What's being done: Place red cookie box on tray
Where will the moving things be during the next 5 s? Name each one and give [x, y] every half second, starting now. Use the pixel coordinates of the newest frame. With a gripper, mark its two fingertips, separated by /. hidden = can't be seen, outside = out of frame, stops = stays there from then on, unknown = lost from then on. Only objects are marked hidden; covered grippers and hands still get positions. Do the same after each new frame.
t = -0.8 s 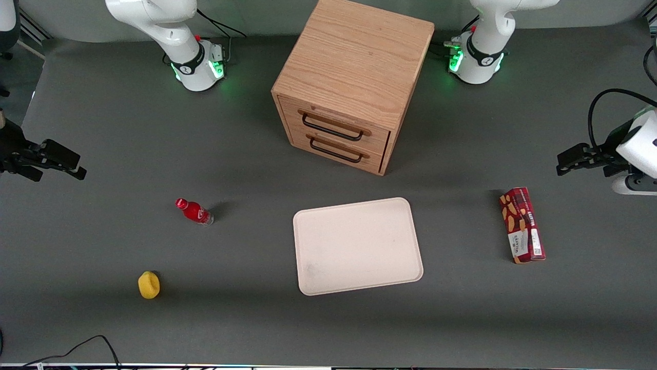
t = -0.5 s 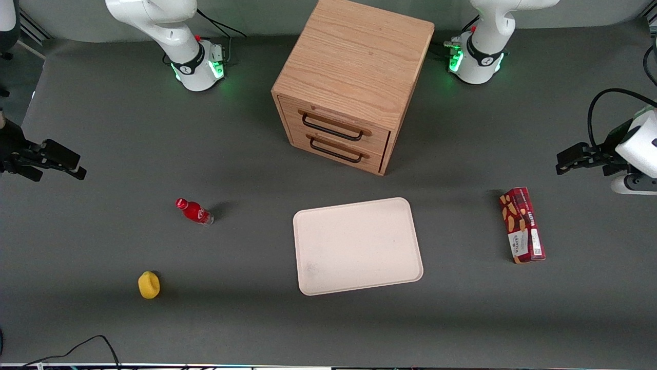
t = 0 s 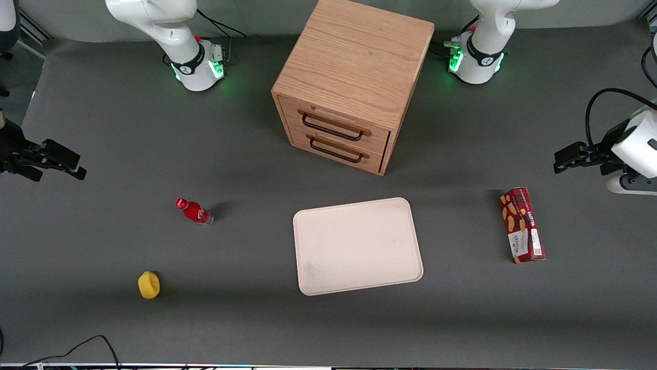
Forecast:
red cookie box: [523, 225] [523, 225] [523, 225] [523, 225] [523, 225] [523, 225] [522, 225] [503, 221] [445, 213] [407, 220] [404, 229]
gripper: [556, 170]/[600, 171] [556, 169]/[598, 170] [560, 170]/[602, 170] [563, 170]/[605, 170] [565, 193]/[602, 190] [527, 226]/[557, 223] [518, 233]/[536, 232] [522, 229]/[525, 229] [440, 221]/[443, 221] [409, 232]/[412, 232] [404, 238]/[408, 237]

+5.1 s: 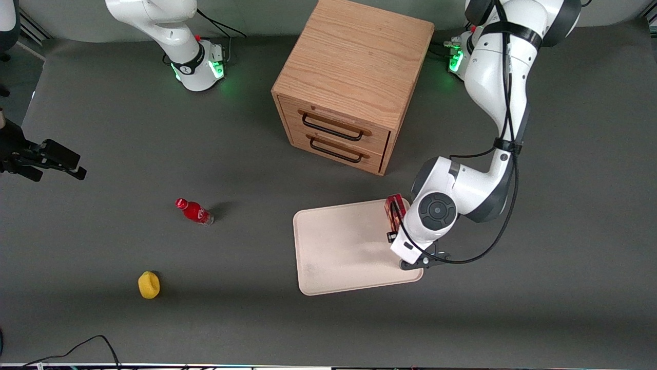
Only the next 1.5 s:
gripper: [403, 239]/[412, 237] [413, 237]/[445, 232] [549, 195]/[592, 196] [610, 167]/outside

